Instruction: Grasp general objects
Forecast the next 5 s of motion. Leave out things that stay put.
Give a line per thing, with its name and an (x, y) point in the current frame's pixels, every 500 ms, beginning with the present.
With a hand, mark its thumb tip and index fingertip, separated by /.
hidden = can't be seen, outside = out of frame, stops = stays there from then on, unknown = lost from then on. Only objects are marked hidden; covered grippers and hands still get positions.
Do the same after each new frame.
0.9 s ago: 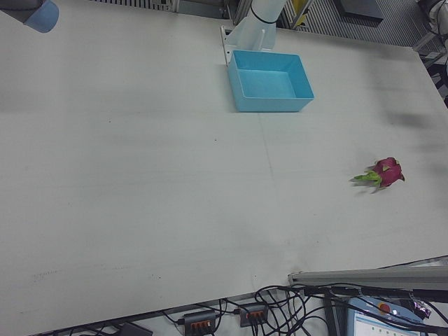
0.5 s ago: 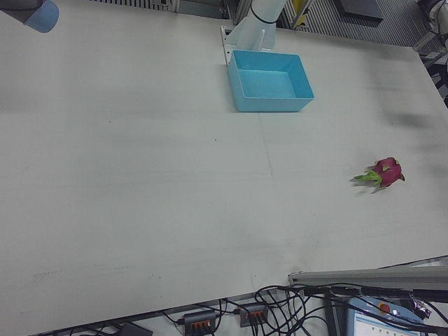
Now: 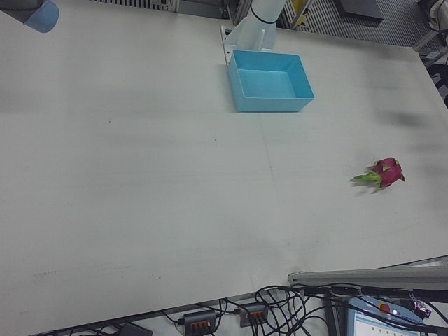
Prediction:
pink dragon fruit: (384, 173) (384, 173) (384, 173) (384, 173) (384, 173) (383, 172) (382, 171) (382, 169) (382, 168) (383, 160) (366, 135)
five-fingered robot hand: outside outside (414, 138)/(429, 166) (395, 141)/(405, 173) (379, 145)/(383, 178) (378, 146)/(381, 178) (377, 148)/(379, 178) (376, 148)/(380, 176) (375, 148)/(380, 175) (376, 140)/(381, 168) (362, 119)/(364, 141)

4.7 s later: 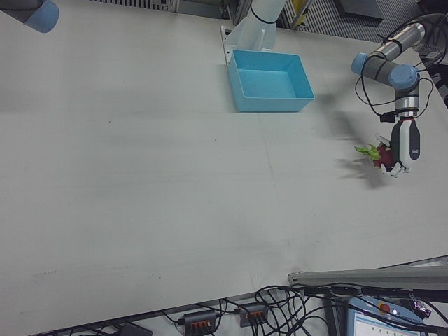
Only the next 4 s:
pink dragon fruit: (383, 156) (354, 120) (326, 85) (301, 65) (281, 67) (260, 69) (252, 71) stops
five-fingered robot hand: (377, 136)/(382, 165) (352, 106)/(352, 124) (328, 76)/(323, 84) (307, 56)/(297, 59) (291, 49)/(278, 57) (274, 42)/(259, 54) (301, 60)/(289, 76) (357, 94)/(353, 116) (413, 129)/(418, 155)

